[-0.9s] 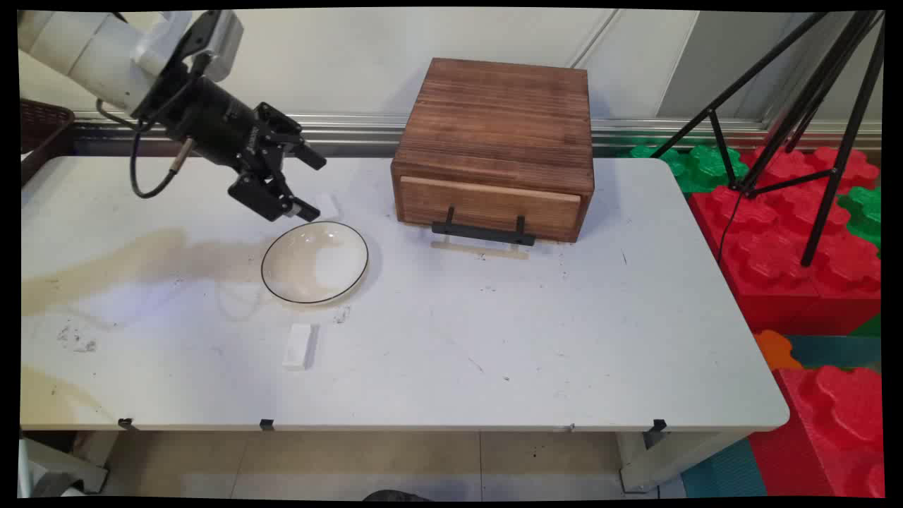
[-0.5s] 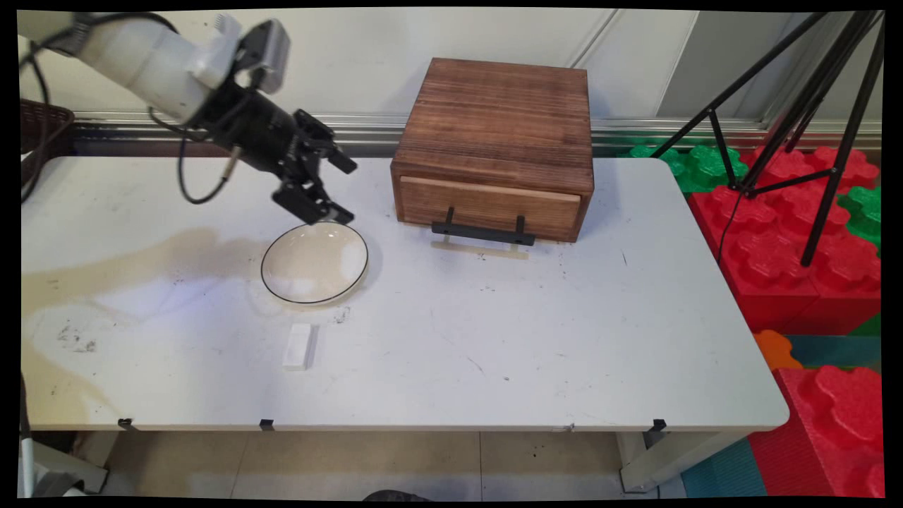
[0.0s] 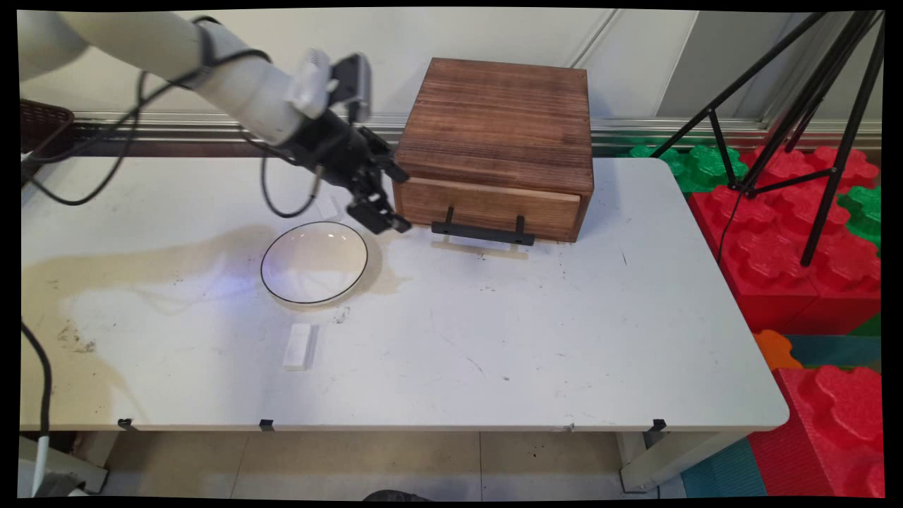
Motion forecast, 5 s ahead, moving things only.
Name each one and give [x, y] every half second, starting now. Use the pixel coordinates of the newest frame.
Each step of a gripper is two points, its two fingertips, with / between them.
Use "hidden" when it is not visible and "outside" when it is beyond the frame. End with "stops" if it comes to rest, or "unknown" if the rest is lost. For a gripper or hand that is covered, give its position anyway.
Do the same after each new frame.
wooden drawer with black handle: [492, 164] [492, 164] [492, 164] [492, 164] [492, 167] [491, 176] [490, 191] [488, 209] [487, 226] [485, 241] [483, 256]
metal table knife: hidden hidden hidden hidden hidden hidden hidden [490, 198] [488, 214] [487, 228] [486, 242]
metal fork: hidden hidden hidden hidden hidden hidden [492, 209] [491, 227] [489, 247] [487, 263] [486, 279]
white cutlery rest: hidden hidden hidden hidden hidden hidden [516, 196] [515, 213] [513, 232] [511, 247] [510, 262]
black robot gripper: [406, 178]/[408, 227] [440, 194]/[441, 243] [464, 207]/[465, 256] [475, 218]/[472, 266] [481, 230]/[478, 278] [487, 249]/[486, 298] [489, 275]/[488, 325] [490, 302]/[488, 354] [490, 328]/[488, 383] [489, 351]/[488, 408] [488, 374]/[487, 433]

